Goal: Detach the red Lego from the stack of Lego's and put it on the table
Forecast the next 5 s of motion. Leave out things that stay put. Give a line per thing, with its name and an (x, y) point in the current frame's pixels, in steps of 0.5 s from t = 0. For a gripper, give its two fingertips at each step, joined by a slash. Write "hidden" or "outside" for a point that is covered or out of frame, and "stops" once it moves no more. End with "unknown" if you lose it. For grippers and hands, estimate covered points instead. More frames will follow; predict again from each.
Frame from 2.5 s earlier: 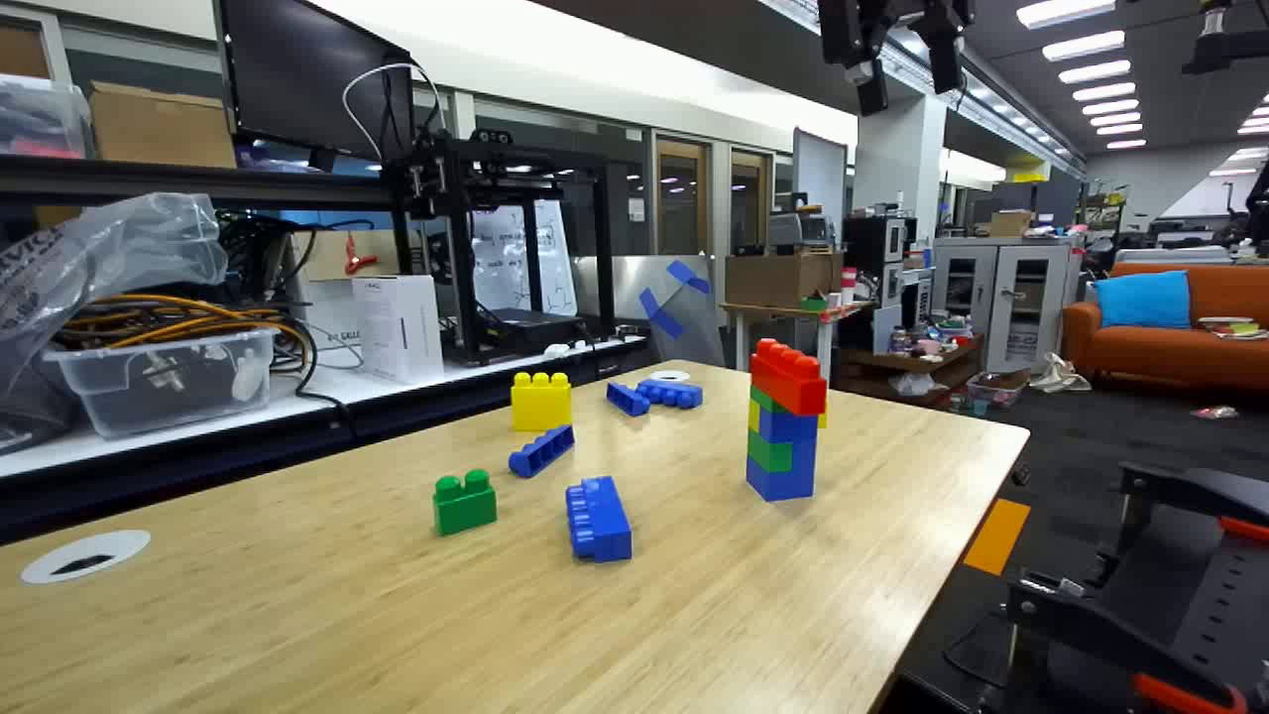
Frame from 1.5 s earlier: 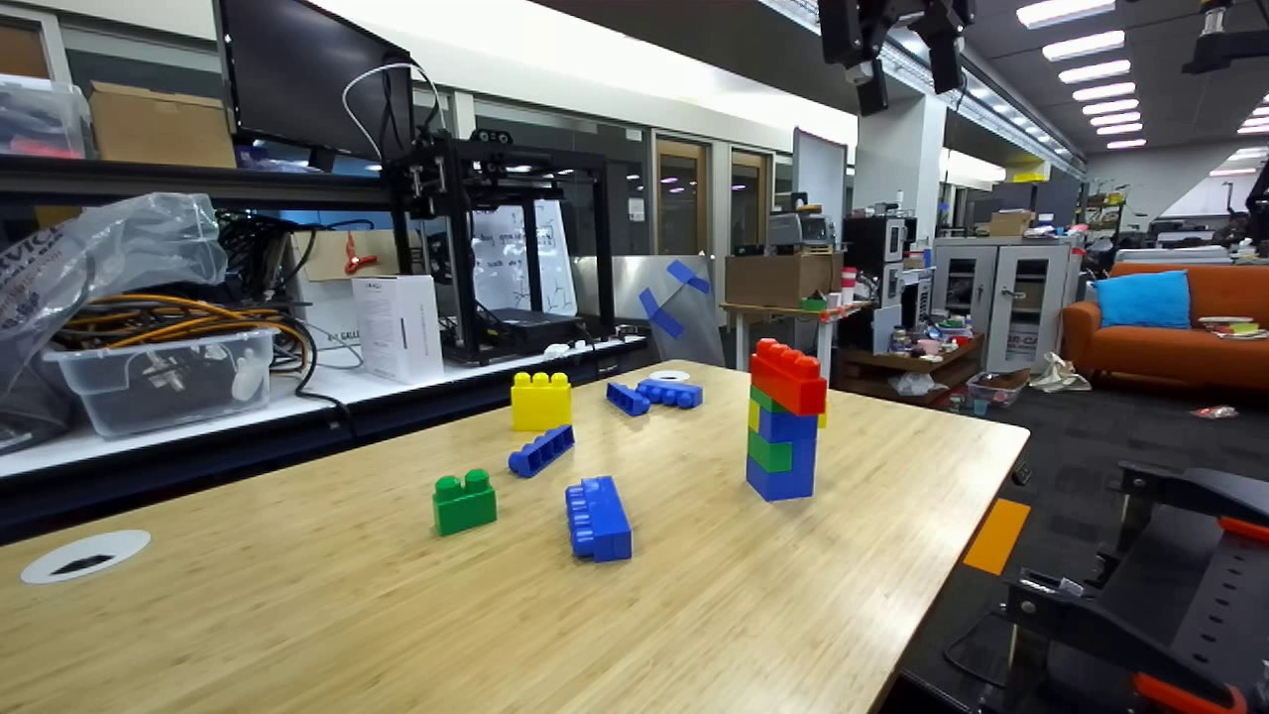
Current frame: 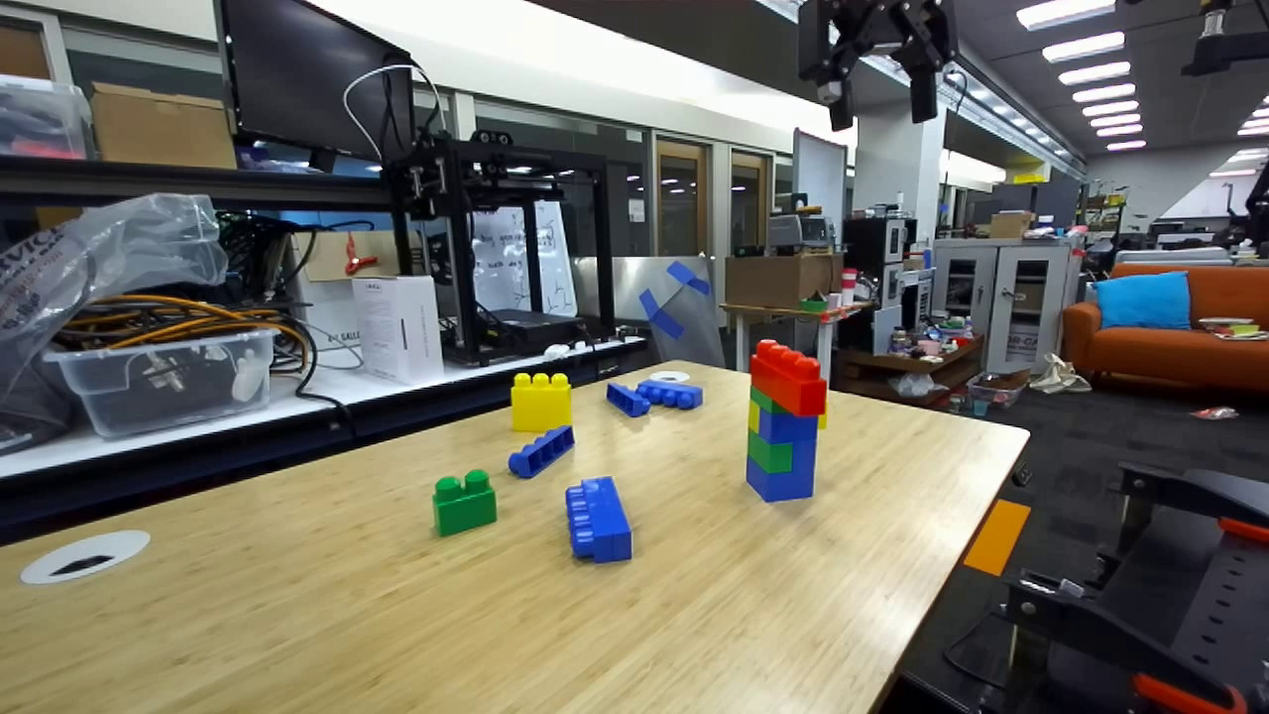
gripper: (919, 116)/(845, 125) (853, 202)/(774, 203) (850, 291)/(770, 301) (843, 323)/(765, 335) (843, 339)/(769, 353) (842, 349)/(772, 363) (832, 350)/(763, 362) (812, 360)/(741, 369) (806, 374)/(735, 383) (795, 386)/(755, 391) (790, 387)/(763, 391)

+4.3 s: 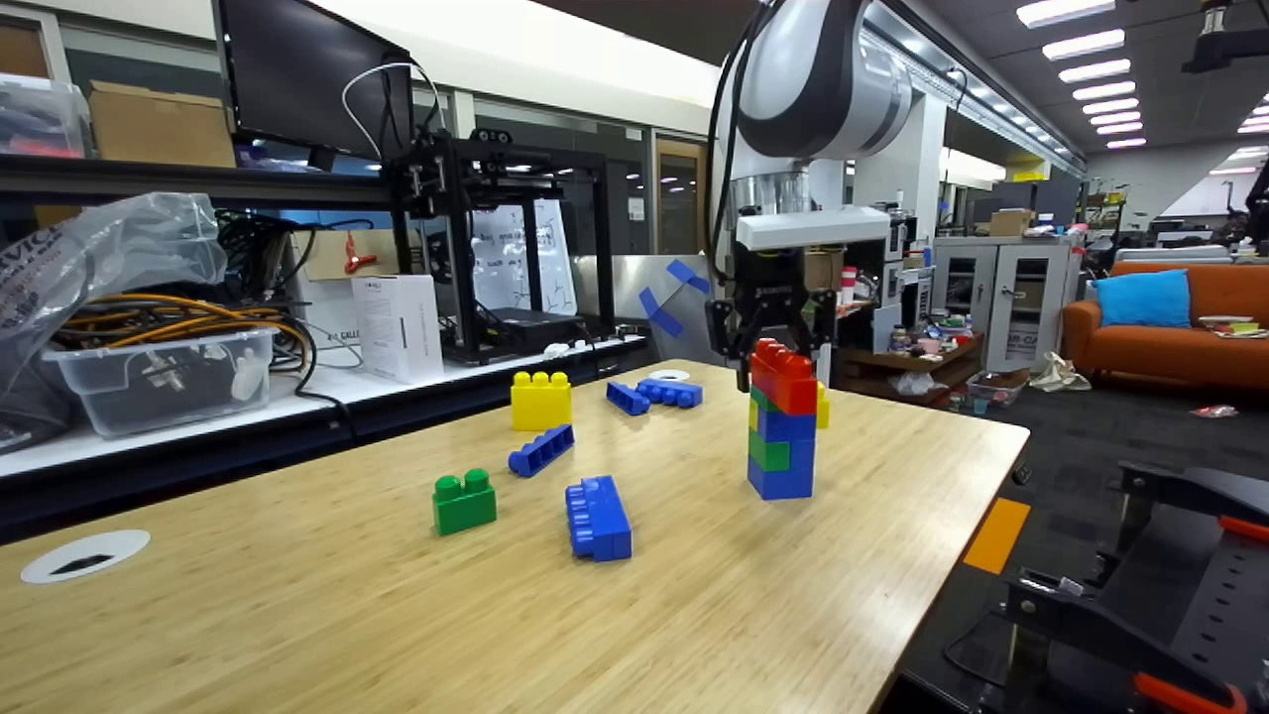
red Lego brick: (783, 377) (773, 379) (761, 348) (737, 320) (718, 301) (729, 309) (770, 350) (826, 404) (815, 418) (803, 430) (787, 429)
blue, green and yellow Lego stack: (783, 440) (773, 439) (758, 409) (727, 424) (698, 454) (688, 468) stops
gripper: (802, 381)/(744, 388) (790, 388)/(763, 392) (780, 364)/(753, 366) (771, 329)/(744, 330) (732, 308)/(709, 301) (749, 319)/(729, 310) (796, 367)/(775, 367) (849, 412)/(826, 416) (839, 437)/(816, 441) (819, 440)/(796, 444) (802, 436)/(779, 439)

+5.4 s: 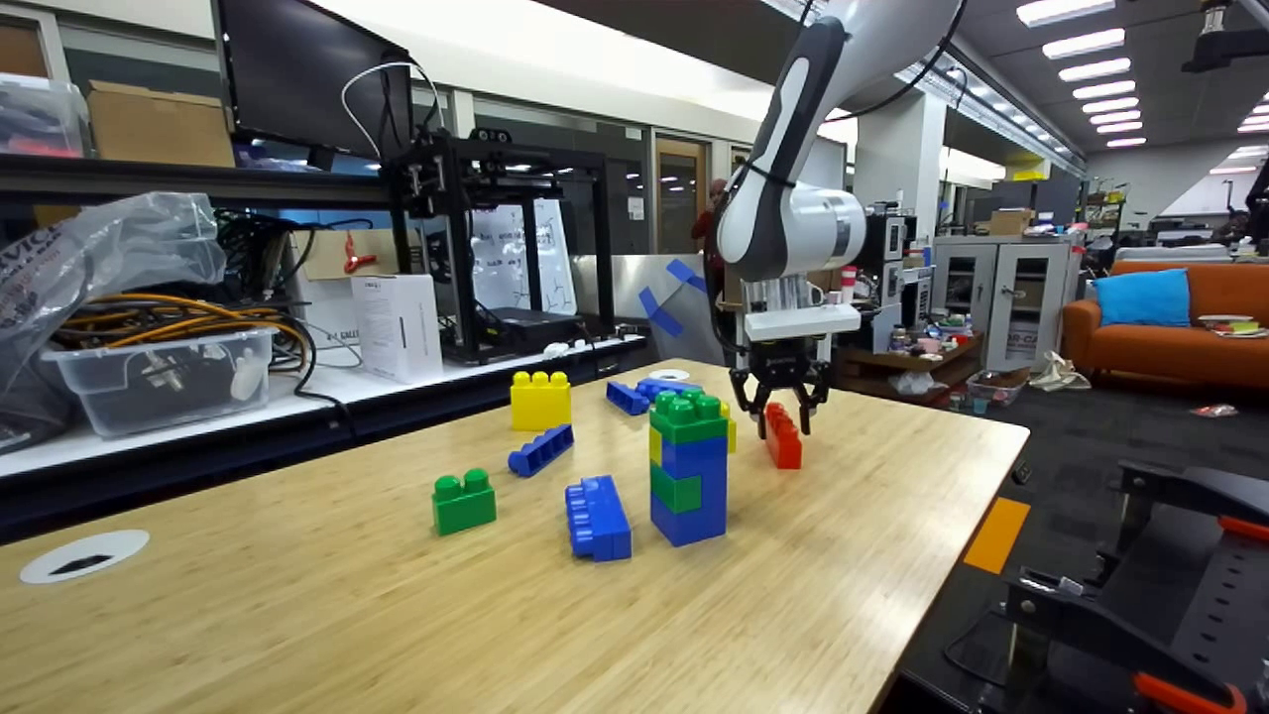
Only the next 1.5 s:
gripper: (804, 433)/(766, 437) (805, 367)/(744, 373) (820, 232)/(754, 245) (822, 202)/(758, 217)

